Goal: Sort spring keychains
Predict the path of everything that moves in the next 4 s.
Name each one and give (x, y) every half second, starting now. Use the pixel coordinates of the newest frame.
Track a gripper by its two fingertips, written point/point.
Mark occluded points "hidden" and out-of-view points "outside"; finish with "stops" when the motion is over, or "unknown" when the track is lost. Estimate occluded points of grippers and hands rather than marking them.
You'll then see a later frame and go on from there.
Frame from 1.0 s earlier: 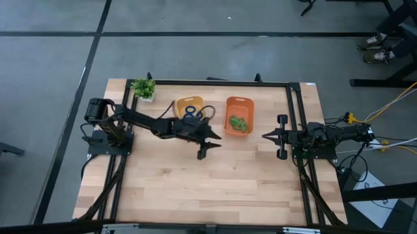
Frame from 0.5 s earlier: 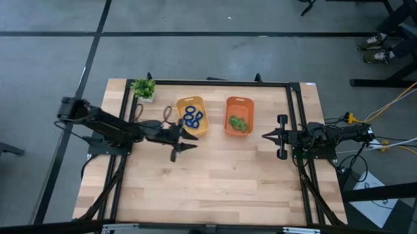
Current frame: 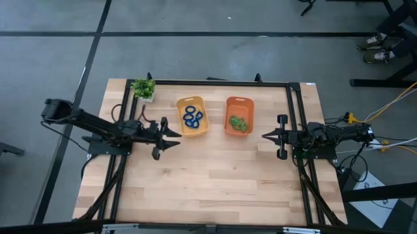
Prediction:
robot's left gripper: (183, 137)/(182, 143) (174, 135)/(172, 142) (167, 131)/(166, 137) (165, 131)/(163, 138) (165, 135)/(163, 141) stops

